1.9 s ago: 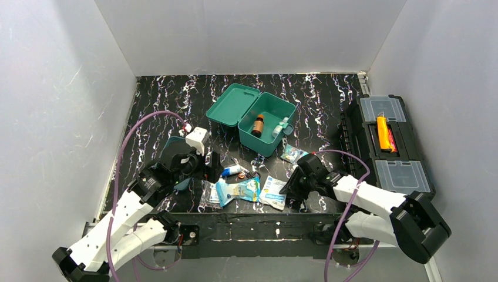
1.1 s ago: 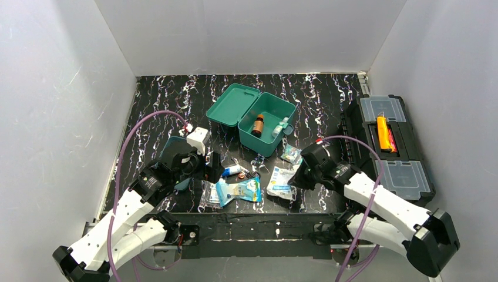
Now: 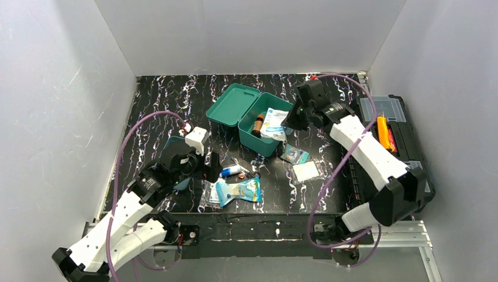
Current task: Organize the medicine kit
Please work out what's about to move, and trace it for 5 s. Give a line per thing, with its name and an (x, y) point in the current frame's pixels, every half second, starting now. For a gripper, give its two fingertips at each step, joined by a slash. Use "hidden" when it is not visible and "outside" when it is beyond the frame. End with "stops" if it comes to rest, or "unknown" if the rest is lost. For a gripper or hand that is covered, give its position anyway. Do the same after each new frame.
white and blue flat packet: (275, 124) (270, 119) (266, 113) (266, 115) (267, 119) stops
robot's left gripper: (202, 158)/(222, 167) (201, 157)/(222, 167) (201, 157)/(222, 167) (200, 157)/(221, 166) (200, 157)/(221, 167) (200, 157)/(221, 167) (199, 157)/(220, 166) (195, 157)/(217, 165) (185, 156)/(209, 162) (178, 155)/(202, 159) (177, 155)/(202, 159)
robot's right gripper: (283, 123)/(283, 123) (277, 117)/(277, 117) (274, 111)/(274, 111) (271, 111)/(276, 115) (275, 101)/(284, 108) (270, 131)/(283, 136) (260, 172)/(276, 171) (246, 172)/(264, 170) (235, 170)/(254, 175) (225, 165)/(243, 174) (219, 161)/(235, 170)

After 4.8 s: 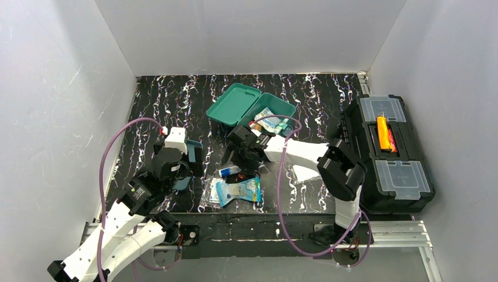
white tube with blue label: (230, 171) (227, 169) (224, 167) (222, 166) (220, 164) (207, 160) (182, 153) (170, 153) stops
robot's left gripper: (177, 155)/(202, 159) (177, 155)/(202, 159) (178, 155)/(202, 159) (178, 155)/(202, 159) (178, 155)/(202, 159) (173, 154)/(198, 157) (162, 155)/(188, 156) (160, 164)/(184, 167) stops
robot's right gripper: (223, 163)/(240, 172) (220, 161)/(235, 169) (224, 162)/(237, 168) (228, 165)/(231, 166) (230, 166)/(230, 166) (227, 161)/(227, 161) (201, 146)/(201, 146) (178, 149)/(178, 149) (173, 150)/(173, 150) (172, 150)/(172, 150) (172, 151)/(176, 154)

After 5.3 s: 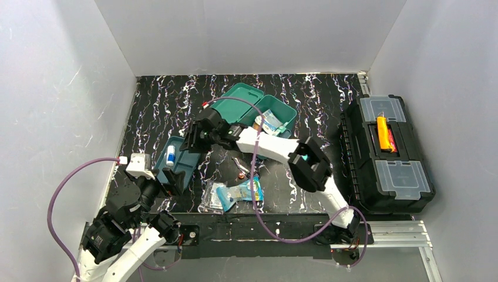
light blue pouch: (240, 192) (240, 192) (240, 192) (240, 192) (240, 192) (240, 193) (243, 189) (251, 169) (258, 138) (261, 118) (262, 124)
robot's left gripper: (160, 168)/(185, 170) (163, 167)/(187, 170) (169, 167)/(193, 169) stops
robot's right gripper: (180, 148)/(188, 151) (213, 164)/(225, 164) (235, 183)/(248, 172) (237, 195)/(239, 176) (235, 197)/(235, 180) (234, 198)/(233, 186) (234, 194)/(234, 194) (238, 186)/(238, 186) (251, 149)/(251, 149) (260, 112)/(260, 112) (269, 106)/(269, 106)

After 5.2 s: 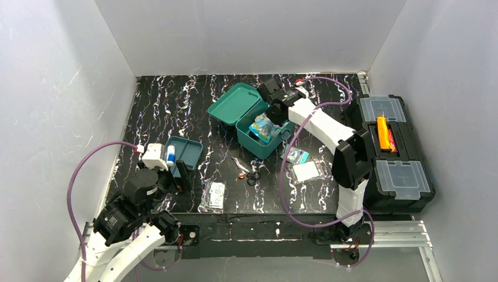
clear bag with white gauze pad: (307, 171) (307, 171) (307, 171) (307, 171) (307, 171) (307, 171) (307, 172) (308, 176) (293, 180) (266, 180) (240, 166)
robot's right gripper: (275, 119)/(275, 119) (275, 119)/(281, 125) (275, 114)/(287, 120) (289, 140)/(303, 144) (295, 164)/(310, 170) (290, 170)/(306, 174) (295, 172)/(299, 173) (299, 177)/(299, 177) (282, 181)/(282, 181) (252, 175)/(252, 175) (235, 165)/(235, 165)

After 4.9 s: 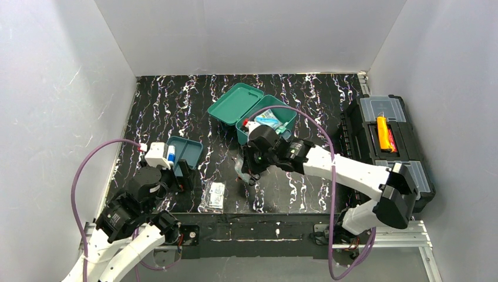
clear bag with white gauze pad: (244, 171) (223, 149) (227, 127) (245, 119) (258, 123) (264, 128) (265, 134) (265, 134) (260, 133) stops
robot's left gripper: (173, 168)/(196, 170) (172, 168)/(196, 170) (172, 168)/(196, 170) (172, 168)/(196, 170) (172, 168)/(196, 170) (172, 168)/(196, 170) (172, 168)/(196, 170) (172, 168)/(196, 170) (172, 168)/(196, 170) (182, 170)/(205, 172) (200, 185)/(222, 186)
robot's right gripper: (243, 170)/(243, 170) (224, 152)/(224, 152) (227, 130)/(227, 130) (253, 117)/(253, 117) (264, 117)/(264, 117) (265, 131)/(265, 131) (265, 132)/(265, 132) (262, 123)/(271, 119) (259, 137)/(273, 131) (266, 168)/(280, 162) (278, 186)/(292, 182)

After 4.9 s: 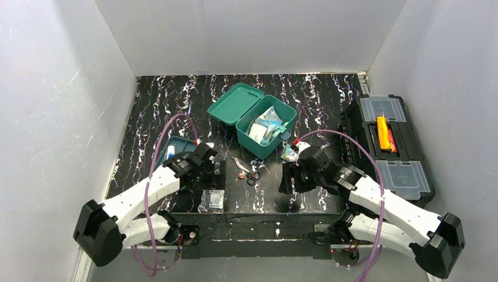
clear bag of small white sachets: (214, 196) (214, 196) (215, 199) (219, 186) (231, 159) (248, 133) (259, 125) (258, 131) stops
robot's left gripper: (203, 187)/(225, 189) (207, 196)/(228, 200) (217, 197)/(224, 198) (223, 187)/(226, 188) (236, 148)/(239, 149) (253, 122)/(256, 123) (261, 116)/(266, 118) (251, 133)/(265, 139) (244, 118)/(261, 125) (219, 130)/(241, 138) (197, 152)/(219, 160)
robot's right gripper: (279, 189)/(294, 186) (280, 191)/(295, 189) (282, 193)/(296, 191) (282, 192)/(296, 190) (284, 193)/(298, 191) (285, 193)/(299, 192) (287, 192)/(301, 192) (291, 187)/(309, 189) (296, 169)/(317, 173) (300, 156)/(318, 162) (295, 153)/(310, 158)

